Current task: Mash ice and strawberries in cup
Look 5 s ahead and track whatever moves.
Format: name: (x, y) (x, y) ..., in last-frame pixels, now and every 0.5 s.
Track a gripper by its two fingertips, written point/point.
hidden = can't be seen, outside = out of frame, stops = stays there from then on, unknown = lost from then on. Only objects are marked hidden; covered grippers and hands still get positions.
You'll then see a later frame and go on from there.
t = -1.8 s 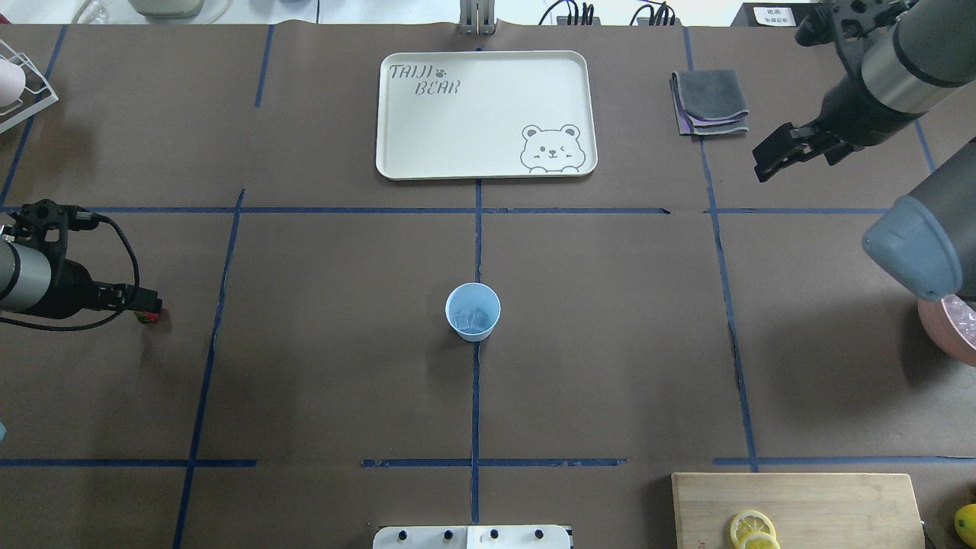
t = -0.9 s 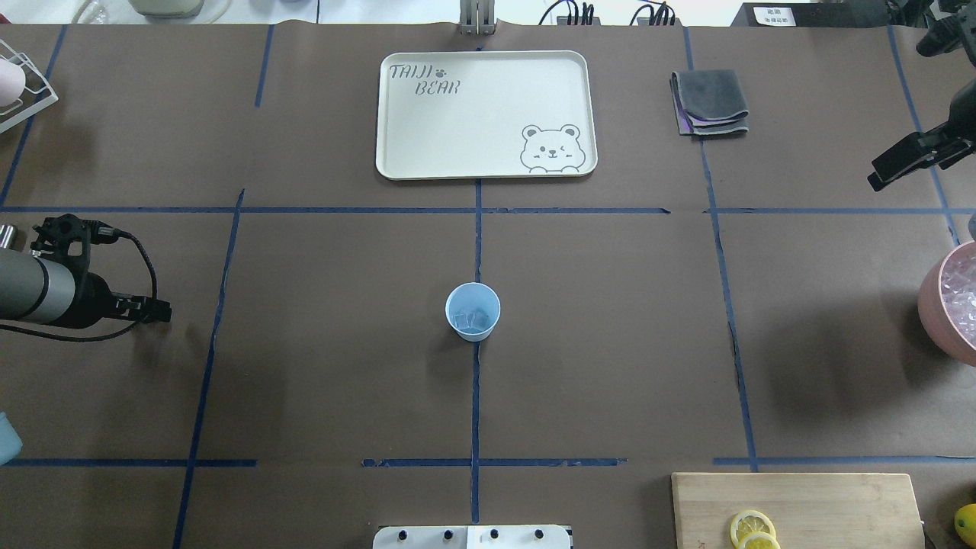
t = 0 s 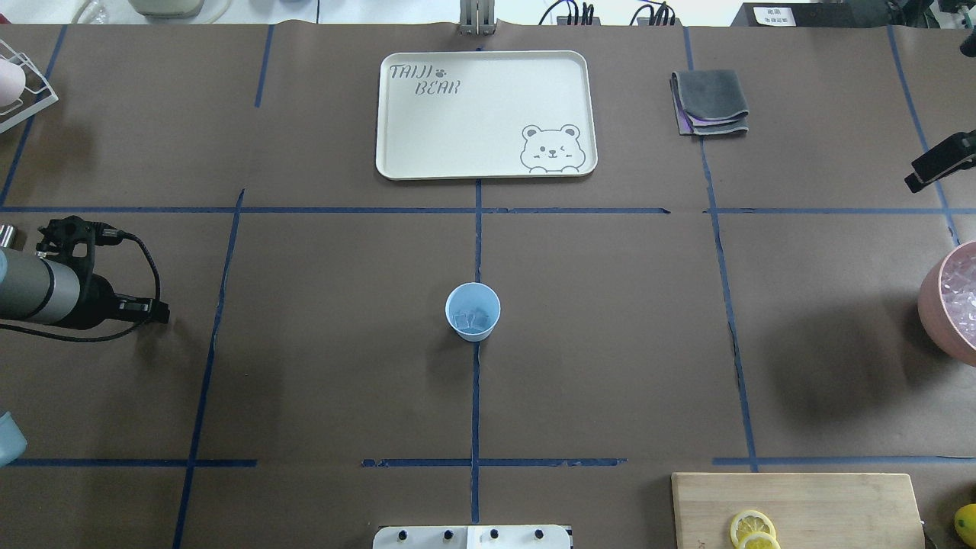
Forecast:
robot's left gripper: (126, 312)/(165, 316) (138, 312)/(158, 314) (143, 315)/(163, 316) (206, 288)/(229, 287) (338, 306)/(362, 301) (418, 302)/(440, 297) (452, 310)/(474, 305) (457, 311)/(480, 306) (439, 311)/(499, 299) (377, 297)/(441, 289) (201, 275)/(269, 279)
robot's right gripper: (913, 185)/(974, 166) (950, 183)/outside outside outside outside outside outside outside outside outside outside

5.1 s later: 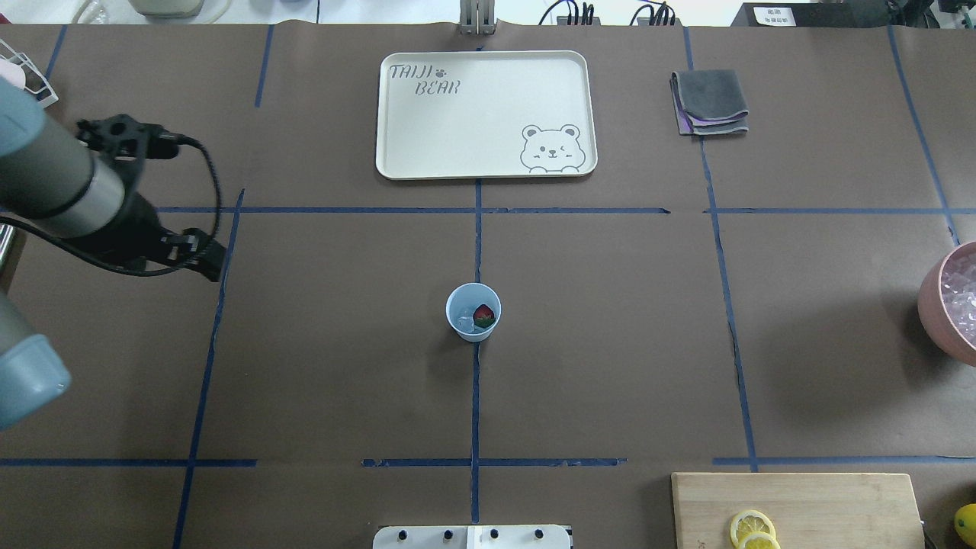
robot's left gripper: (147, 268)/(216, 274) outside/(44, 252) outside outside outside/(2, 248) outside/(6, 245) outside/(10, 244) outside/(19, 256) outside/(20, 263) outside/(11, 265) (6, 254)/(21, 256)

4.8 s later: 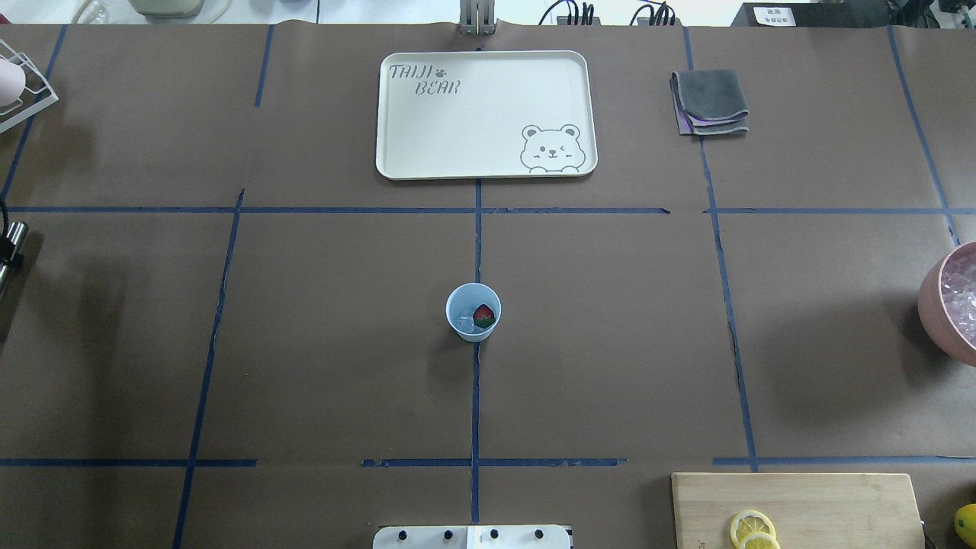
steel muddler with black tip: (6, 262) (5, 203) hidden (49, 101) (188, 142) (327, 184) (428, 218) (453, 228) (456, 231) (462, 250) (467, 265)
robot's left gripper: (0, 259)/(16, 261) (3, 210)/(18, 212) outside (29, 45)/(48, 52) (113, 17)/(133, 26) (362, 151)/(383, 163) (424, 186)/(444, 198) (446, 197)/(465, 208) (449, 202)/(467, 212) (460, 224)/(478, 234) (463, 232)/(481, 242)

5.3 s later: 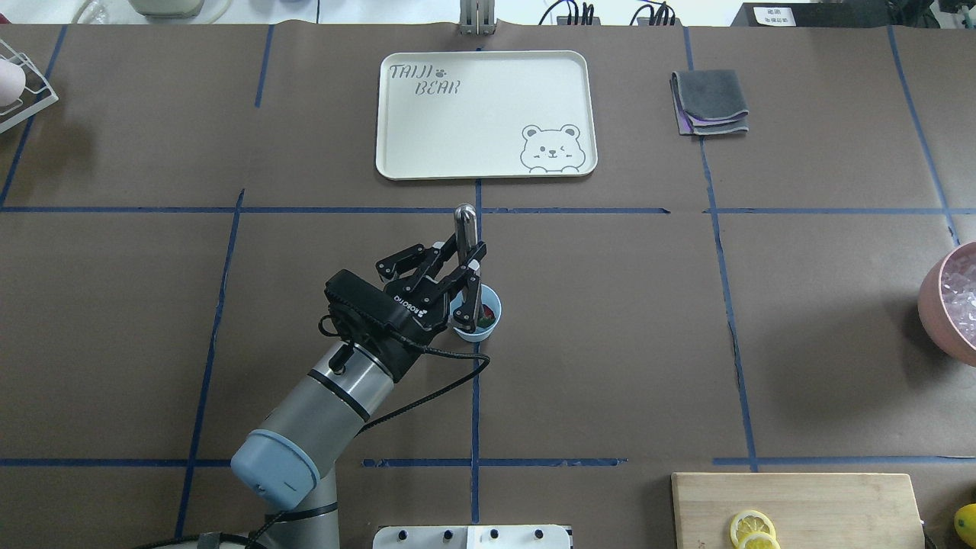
steel muddler with black tip: (468, 268) (466, 272) (464, 276) (467, 281) (472, 279) (433, 243) (379, 196) (315, 161) (205, 176) (95, 177) (38, 221)
robot's left gripper: (464, 235)/(482, 245) (462, 240)/(480, 250) (460, 244)/(478, 254) (463, 252)/(480, 261) (467, 251)/(484, 260) (464, 223)/(483, 233) (425, 152)/(444, 161) (307, 126)/(322, 132) (211, 152)/(224, 154) (93, 146)/(106, 143) (38, 190)/(52, 185)

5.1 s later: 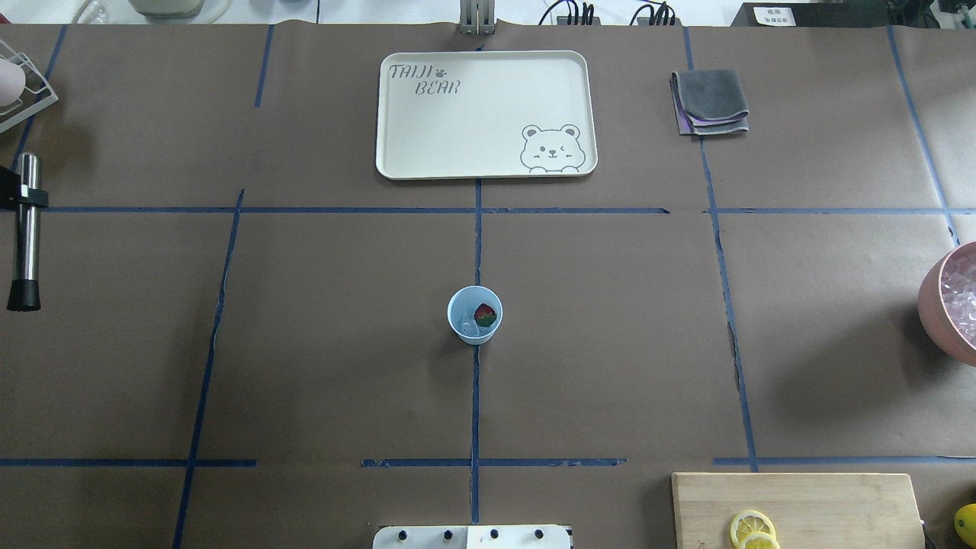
steel muddler with black tip: (26, 233) (5, 232) hidden hidden hidden hidden hidden hidden hidden (2, 267) (2, 267)
robot's left gripper: (30, 202)/(44, 198) outside/(8, 249) outside outside outside outside outside outside outside outside/(1, 278) outside

